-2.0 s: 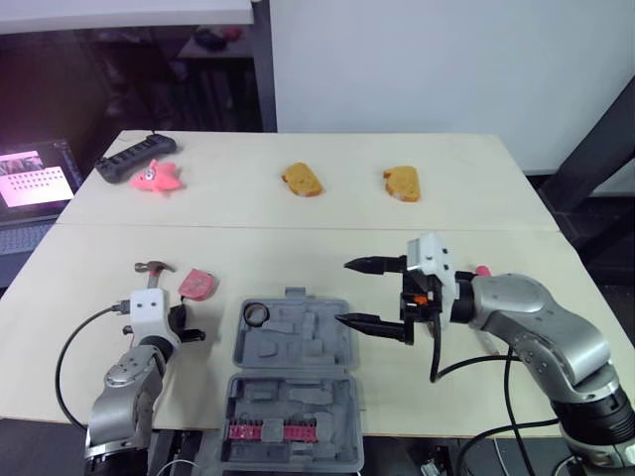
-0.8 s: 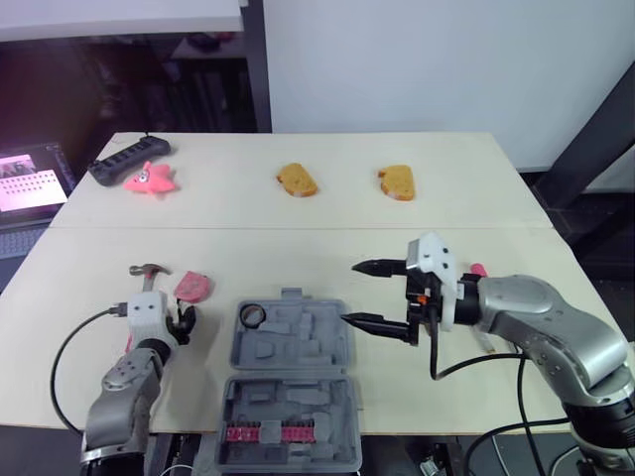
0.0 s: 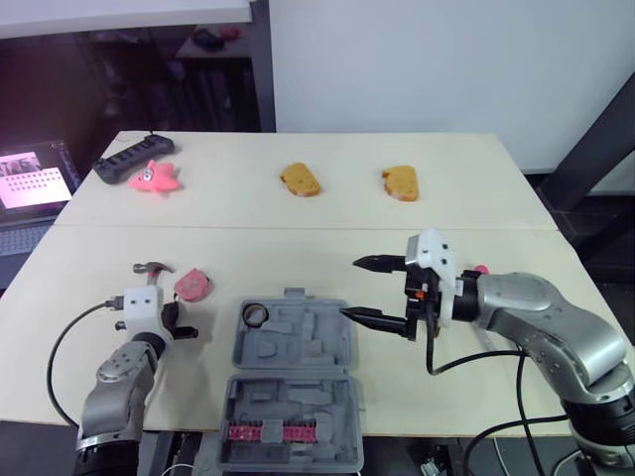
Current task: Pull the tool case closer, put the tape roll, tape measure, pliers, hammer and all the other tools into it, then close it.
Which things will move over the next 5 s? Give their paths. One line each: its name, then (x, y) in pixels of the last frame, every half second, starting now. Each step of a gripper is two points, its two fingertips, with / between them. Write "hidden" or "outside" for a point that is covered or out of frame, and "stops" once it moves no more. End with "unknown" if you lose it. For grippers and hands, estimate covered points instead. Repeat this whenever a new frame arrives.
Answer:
pink tape measure: (192, 286) (188, 315) (178, 367) (172, 389) (174, 385) (174, 385) (175, 383) (177, 384) (186, 313) (237, 309) (261, 307)
pink and black pliers: (431, 299) hidden hidden hidden hidden hidden hidden hidden (423, 295) (416, 291) (414, 290)
left gripper: (174, 301)/(177, 303) (183, 340)/(187, 341) (166, 400)/(171, 402) (156, 423)/(160, 425) (112, 394)/(150, 422) (147, 350)/(148, 402) (174, 359)/(171, 408) (177, 364)/(175, 406) (186, 293)/(183, 336) (239, 288)/(234, 332) (262, 285)/(257, 331)
right gripper: (352, 263)/(339, 310) (355, 265)/(341, 311) (356, 267)/(343, 313) (355, 270)/(342, 316) (354, 277)/(345, 326) (341, 278)/(334, 330) (347, 280)/(334, 329) (350, 279)/(336, 327) (341, 275)/(327, 315) (278, 287)/(279, 307) (259, 292)/(264, 301)

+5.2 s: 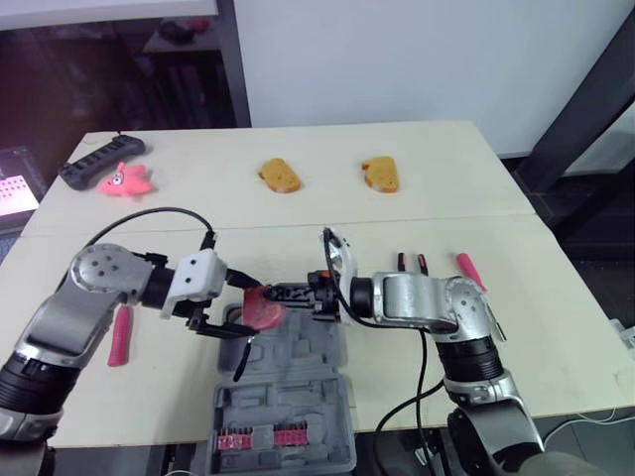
pink tape measure: (263, 307) (294, 303) (360, 332) (399, 373) (402, 373) (403, 373) (403, 373) (378, 349) (335, 308) (326, 317) (321, 319)
pink and black pliers: (414, 290) (415, 290) (419, 291) (424, 293) (425, 294) (426, 295) (426, 295) (425, 294) stops
left gripper: (263, 285)/(259, 331) (248, 282)/(246, 332) (221, 302)/(221, 357) (224, 327)/(221, 387) (224, 335)/(219, 396) (223, 338)/(218, 399) (222, 340)/(218, 401) (224, 336)/(222, 396) (227, 328)/(225, 387) (227, 321)/(227, 378) (228, 325)/(229, 383)
right gripper: (264, 292)/(267, 299) (295, 289)/(298, 296) (361, 318)/(364, 324) (395, 355)/(401, 364) (392, 348)/(403, 363) (396, 347)/(410, 382) (400, 349)/(415, 400) (377, 329)/(386, 376) (338, 289)/(339, 330) (326, 299)/(330, 335) (322, 301)/(326, 335)

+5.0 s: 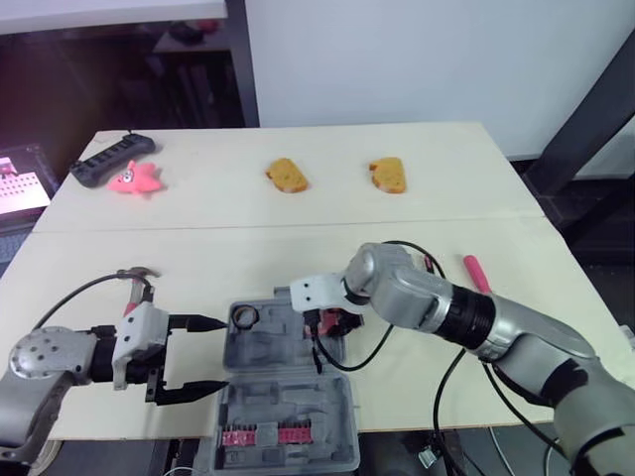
left gripper: (228, 325)/(229, 383) (228, 322)/(230, 380) (228, 322)/(230, 379) (228, 322)/(230, 379) (228, 322)/(230, 378) (228, 321)/(230, 377) (217, 321)/(221, 375) (135, 328)/(147, 375) (5, 340)/(30, 380) (53, 332)/(77, 371) (154, 327)/(170, 371)
right gripper: (322, 301)/(326, 335) (321, 300)/(325, 335) (318, 299)/(319, 327) (315, 297)/(312, 319) (315, 299)/(310, 317) (322, 307)/(315, 323) (336, 298)/(328, 313) (419, 298)/(405, 319) (555, 342)/(528, 372) (522, 333)/(492, 357) (453, 311)/(425, 326)

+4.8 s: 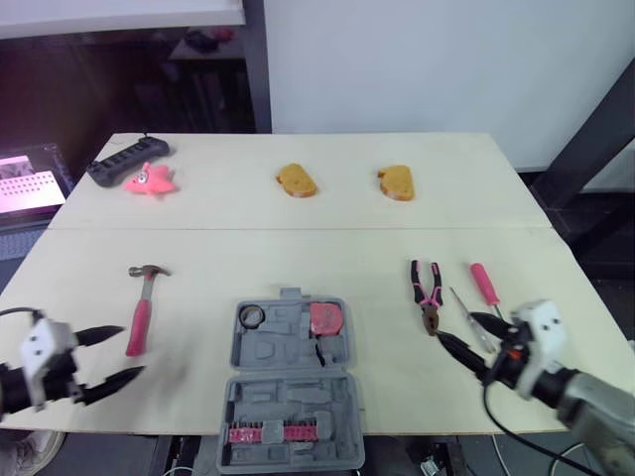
pink tape measure: (324, 318) (324, 318) (324, 318) (324, 318) (320, 316) hidden hidden hidden hidden hidden (312, 317)
pink and black pliers: (427, 297) (426, 297) (424, 296) (398, 300) (289, 336) (284, 353) (271, 348) stops
grey tool case: (292, 383) (291, 383) (290, 383) (289, 384) (287, 384) (286, 384) (286, 384) (283, 384) stops
left gripper: (126, 328)/(146, 366) (196, 326)/(206, 378) (213, 330)/(220, 383) (217, 322)/(224, 376) (203, 329)/(202, 384) (196, 353)/(195, 413) (195, 355)/(195, 416) (195, 352)/(196, 412) (195, 348)/(196, 408) stops
right gripper: (469, 313)/(436, 332) (429, 307)/(409, 316) (432, 306)/(419, 311) (411, 310)/(405, 314) (320, 330)/(319, 341) (310, 346)/(309, 356) (295, 341)/(294, 351) (281, 343)/(279, 352) (268, 344)/(265, 352) (254, 346)/(251, 353) (252, 358)/(250, 363)

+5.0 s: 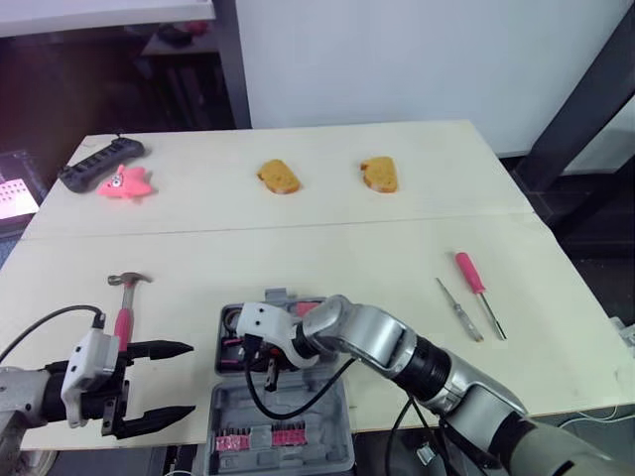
pink tape measure: (312, 317) (312, 317) (313, 317) (314, 317) (315, 317) (313, 322) (320, 321) (320, 318) (325, 310) (328, 293) (330, 276)
pink and black pliers: (269, 351) (269, 351) (269, 350) (270, 350) (272, 350) (272, 355) (278, 353) (277, 349) (282, 336) (285, 315) (289, 295)
grey tool case: (279, 386) (279, 386) (279, 386) (279, 386) (281, 386) (281, 389) (285, 388) (284, 384) (287, 370) (291, 346) (295, 322)
left gripper: (195, 348)/(196, 407) (193, 349)/(195, 408) (193, 351)/(195, 409) (193, 352)/(195, 411) (193, 352)/(195, 412) (192, 348)/(193, 407) (181, 360)/(186, 394) (215, 382)/(215, 386) (238, 354)/(236, 358) (244, 331)/(243, 335) (251, 308)/(249, 311)
right gripper: (252, 358)/(250, 363) (249, 360)/(247, 365) (248, 352)/(247, 357) (250, 346)/(249, 351) (260, 350)/(258, 355) (261, 355)/(259, 360) (326, 328)/(326, 333) (351, 371)/(351, 375) (339, 358)/(338, 361) (340, 335)/(339, 339) (341, 312)/(340, 316)

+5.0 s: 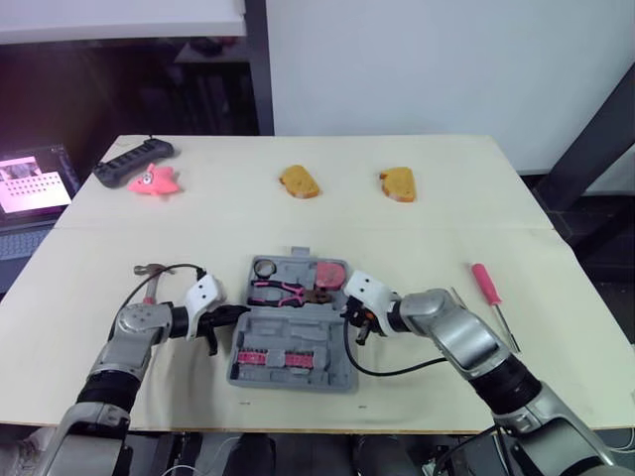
pink and black pliers: (289, 295) (293, 301) (294, 305) (291, 307) stops
grey tool case: (295, 322) (299, 330) stops
left gripper: (251, 308)/(249, 311) (253, 317)/(251, 320) (253, 320)/(251, 323) (250, 323)/(248, 326) (249, 323)/(247, 326) (225, 330)/(224, 333) (179, 333)/(185, 342) (128, 331)/(144, 348) (77, 328)/(102, 355) (120, 328)/(141, 366) (187, 329)/(199, 378)
right gripper: (341, 312)/(340, 316) (345, 319)/(344, 323) (346, 325)/(345, 329) (344, 325)/(343, 329) (343, 325)/(342, 329) (373, 322)/(373, 326) (426, 319)/(419, 327) (478, 316)/(460, 331) (531, 313)/(501, 334) (521, 313)/(494, 330) (495, 314)/(475, 323)

